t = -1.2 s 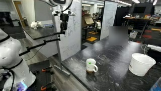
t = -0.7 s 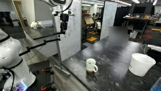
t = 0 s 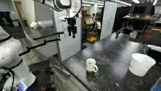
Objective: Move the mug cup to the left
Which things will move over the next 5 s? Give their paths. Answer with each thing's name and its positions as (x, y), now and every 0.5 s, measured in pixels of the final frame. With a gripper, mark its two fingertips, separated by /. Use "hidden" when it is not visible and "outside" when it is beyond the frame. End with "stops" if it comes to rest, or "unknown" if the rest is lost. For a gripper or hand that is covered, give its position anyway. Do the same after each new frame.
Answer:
white mug with brown base: (91, 65) (91, 65) (91, 65) (91, 65) (91, 65) (91, 65) (91, 61) (87, 53) (85, 53) (84, 55) (84, 55)
gripper: (74, 38)/(70, 36) (79, 44)/(73, 42) (85, 53)/(79, 50) (88, 58)/(82, 55) (89, 62)/(85, 59) (89, 62)/(88, 61) (88, 58)/(87, 58) (84, 50)/(84, 50) (82, 51)/(82, 51) (81, 53)/(81, 52) (83, 52)/(80, 50)

